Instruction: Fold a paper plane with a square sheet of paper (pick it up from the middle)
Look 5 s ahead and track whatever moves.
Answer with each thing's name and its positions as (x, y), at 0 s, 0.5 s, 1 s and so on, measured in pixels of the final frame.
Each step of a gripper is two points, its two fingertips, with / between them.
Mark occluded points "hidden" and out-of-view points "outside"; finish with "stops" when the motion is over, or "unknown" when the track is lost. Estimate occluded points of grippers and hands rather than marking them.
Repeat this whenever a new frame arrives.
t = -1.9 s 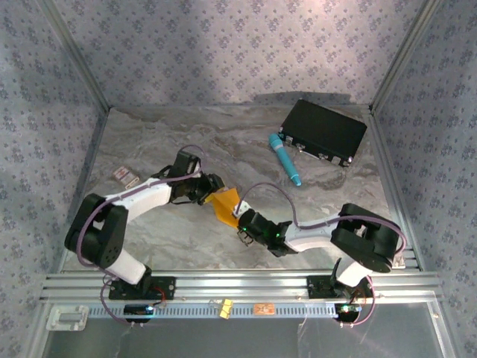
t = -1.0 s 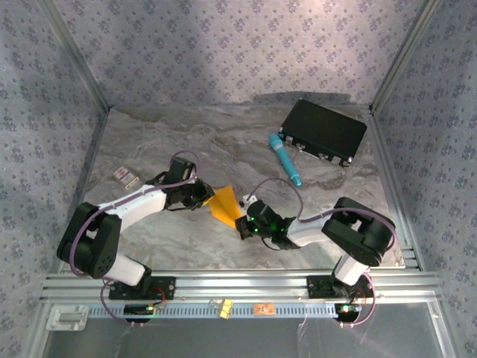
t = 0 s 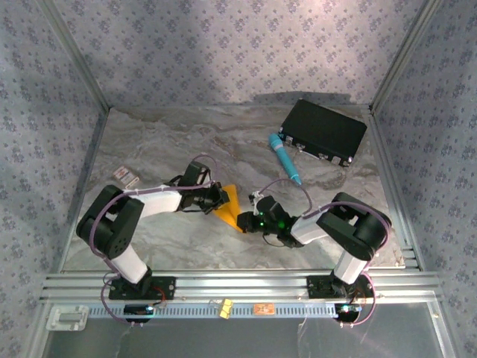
robot's right gripper: (237, 219)/(237, 219) (237, 219)/(238, 219) (237, 220)/(238, 220) (237, 220)/(238, 220) (236, 220)/(237, 220) (236, 221)/(238, 222) (237, 223)/(239, 223) (240, 227)/(241, 227) (241, 229)/(242, 229) stops

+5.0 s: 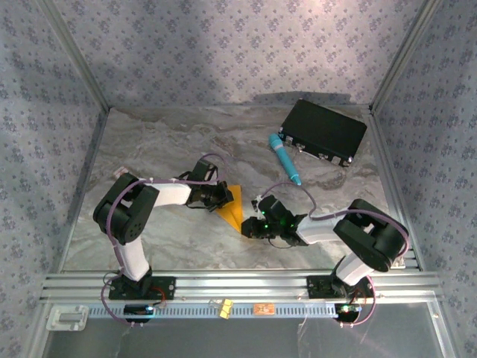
robot's right gripper: (241, 231)/(243, 231) (244, 232)/(244, 232) (248, 233)/(251, 234) (233, 220)/(234, 220) (235, 224)/(235, 224) (237, 226)/(237, 226) (246, 235)/(246, 236) (243, 222)/(244, 222) (233, 215)/(234, 215) (236, 219)/(236, 219) (238, 221)/(238, 221)

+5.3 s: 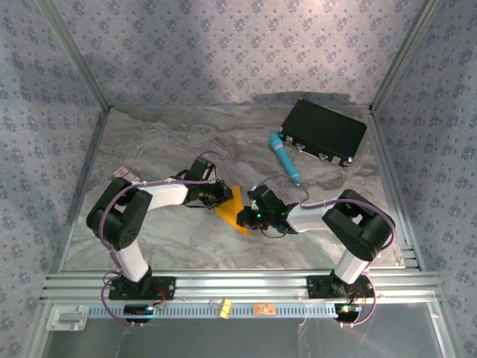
robot's left gripper: (231, 200)/(233, 199) (235, 208)/(235, 208) (236, 211)/(237, 211) (238, 210)/(238, 210) (238, 210)/(238, 210) (238, 210)/(238, 210) (238, 210)/(238, 210) (236, 210)/(236, 210) (237, 212)/(237, 212) (235, 207)/(235, 206) (232, 201)/(233, 201)
robot's right gripper: (238, 221)/(238, 221) (238, 221)/(238, 221) (238, 221)/(238, 221) (238, 221)/(238, 221) (239, 223)/(239, 223) (249, 233)/(249, 233) (241, 220)/(241, 220) stops

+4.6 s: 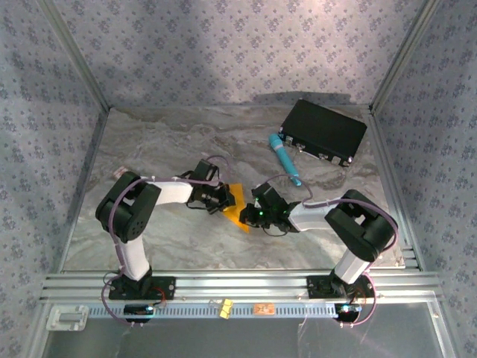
robot's left gripper: (235, 206)/(235, 206) (232, 201)/(232, 201) (229, 195)/(229, 195) (226, 189)/(226, 189) (223, 183)/(223, 183) (218, 179)/(219, 178) (220, 182)/(222, 181) (226, 198)/(227, 198) stops
robot's right gripper: (241, 219)/(241, 220) (240, 218)/(240, 218) (240, 218)/(240, 218) (240, 218)/(240, 218) (240, 219)/(240, 219) (240, 222)/(240, 222) (241, 225)/(241, 225) (242, 225)/(242, 225) (230, 213)/(230, 213) (240, 224)/(241, 224) (251, 228)/(255, 229)

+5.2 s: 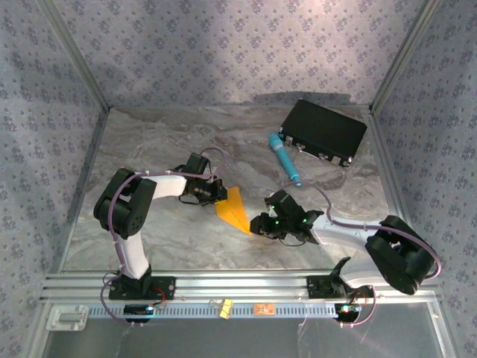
folded orange paper: (232, 209) (232, 209) (232, 209) (232, 209) (232, 209) (232, 209) (237, 205) (250, 196) (263, 189) (267, 185) (270, 188)
robot's left gripper: (227, 199)/(227, 199) (227, 199)/(227, 199) (226, 199)/(227, 199) (226, 199)/(227, 199) (227, 199)/(227, 199) (226, 199)/(227, 199) (220, 190)/(226, 186) (213, 184)/(222, 180) (210, 184)/(220, 180) (204, 180)/(215, 176) (190, 180)/(210, 173)
robot's right gripper: (251, 229)/(255, 231) (249, 232)/(254, 235) (248, 233)/(253, 235) (246, 228)/(250, 231) (245, 223)/(249, 225) (244, 224)/(246, 225) (250, 226)/(250, 226) (261, 216)/(262, 216) (273, 211)/(274, 211) (280, 209)/(280, 209) (284, 208)/(284, 208)

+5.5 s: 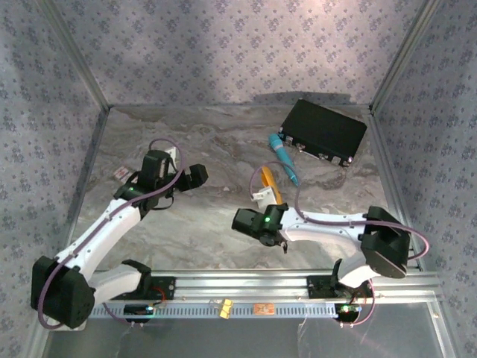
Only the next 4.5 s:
folded orange paper: (273, 191) (266, 200) (258, 204) (257, 205) (256, 206) (253, 207) (248, 208) stops
robot's left gripper: (182, 180)/(204, 172) (175, 179)/(198, 172) (175, 179)/(197, 171) (175, 183)/(197, 175) (172, 185)/(194, 175) (174, 186)/(195, 178) (178, 187)/(198, 179) (187, 188)/(205, 180) (217, 194)/(227, 190) (238, 194)/(243, 193)
robot's right gripper: (280, 210)/(281, 210) (265, 224)/(267, 223) (247, 220)/(258, 217) (265, 212)/(268, 213) (258, 213)/(259, 213) (252, 215)/(254, 216) (241, 216)/(244, 218) (255, 204)/(259, 207) (267, 207)/(272, 210) (266, 208)/(271, 211)

